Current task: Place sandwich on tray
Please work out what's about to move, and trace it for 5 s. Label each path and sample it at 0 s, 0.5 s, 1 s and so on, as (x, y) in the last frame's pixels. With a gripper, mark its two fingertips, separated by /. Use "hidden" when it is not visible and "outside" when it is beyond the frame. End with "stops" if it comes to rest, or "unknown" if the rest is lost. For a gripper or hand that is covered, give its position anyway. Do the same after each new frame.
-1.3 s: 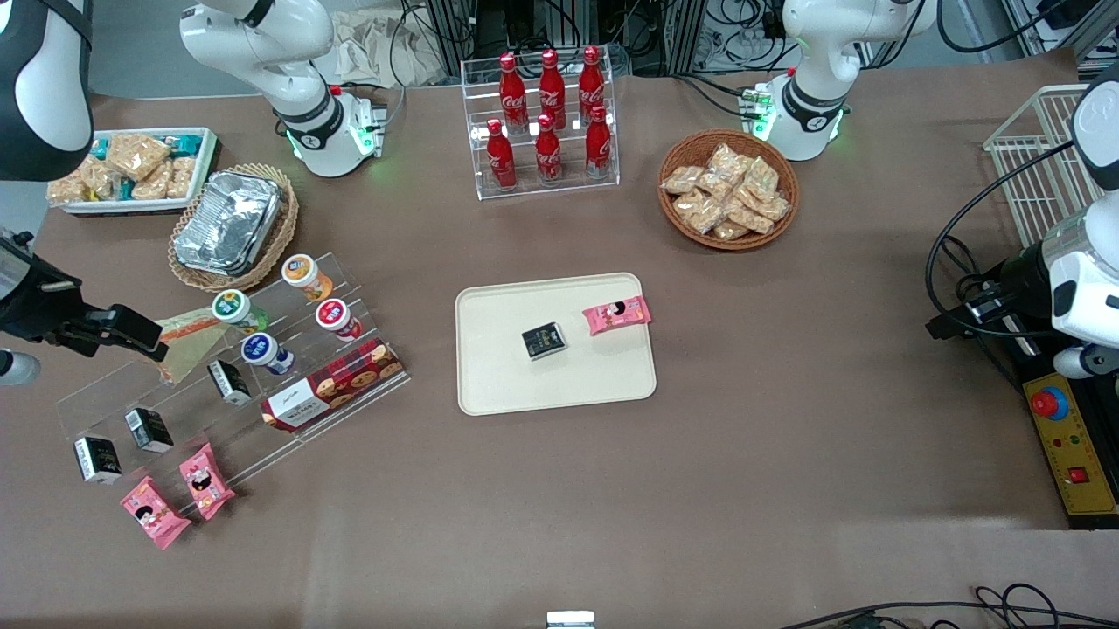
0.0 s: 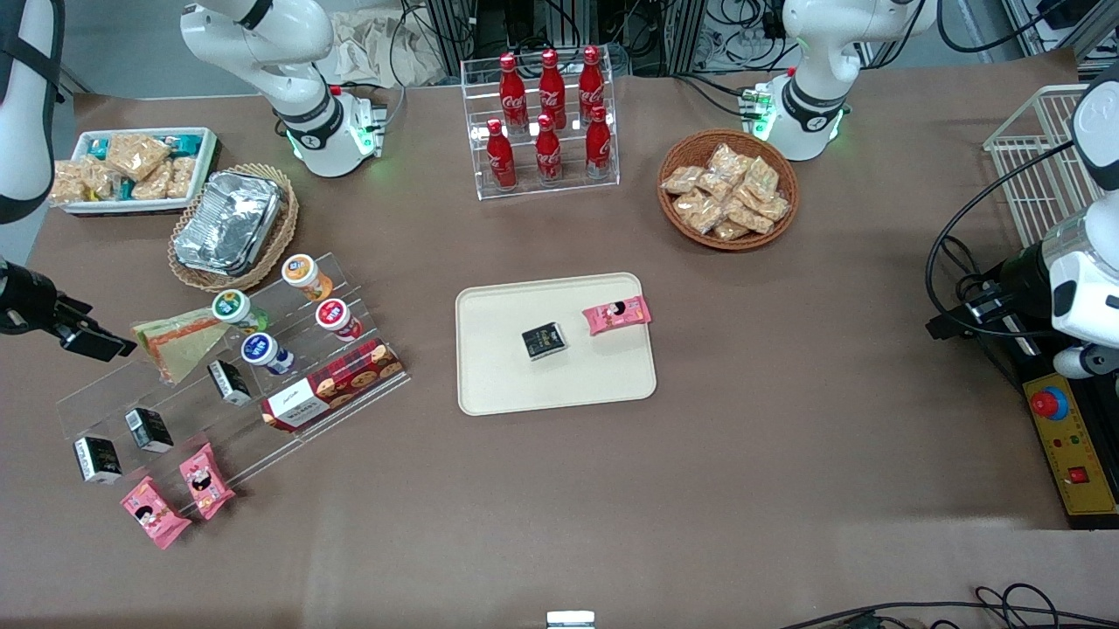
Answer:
wrapped triangular sandwich: (180, 341) (180, 341) (180, 341) (180, 341) (180, 341) (180, 341) (180, 341) (177, 337) (150, 327) (162, 314) (246, 321)
gripper: (90, 314)/(130, 349) (85, 312)/(121, 352) (96, 314)/(131, 354) (112, 320)/(147, 357) (118, 319)/(152, 357) (134, 321)/(168, 357) (143, 324)/(177, 359) (150, 334)/(166, 348) (127, 338)/(136, 344) (111, 312)/(121, 317) (240, 306)/(248, 314)

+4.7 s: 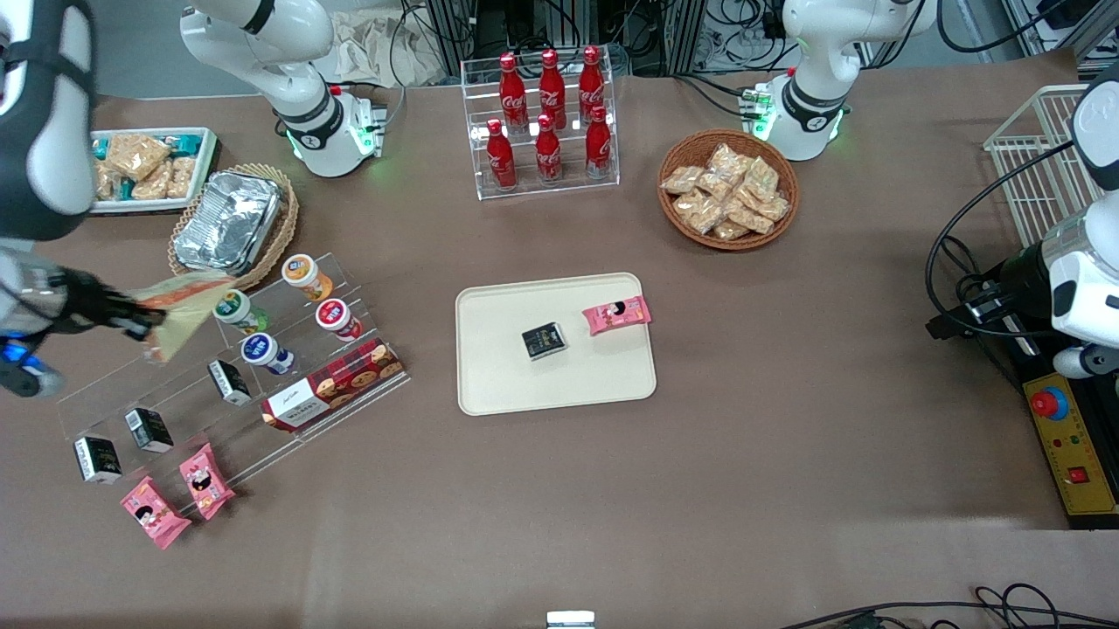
wrapped triangular sandwich: (180, 309) (289, 328) (398, 347) (507, 366) (528, 373) (540, 377) stops
gripper: (160, 311)/(170, 317) (292, 315)/(299, 325) (412, 341)/(416, 351) (487, 368)/(490, 377) (506, 375)/(508, 384) (525, 373)/(527, 384) (516, 363)/(526, 401) (500, 368)/(514, 412) (425, 365)/(460, 401) (274, 367)/(323, 385) (156, 321)/(212, 325)

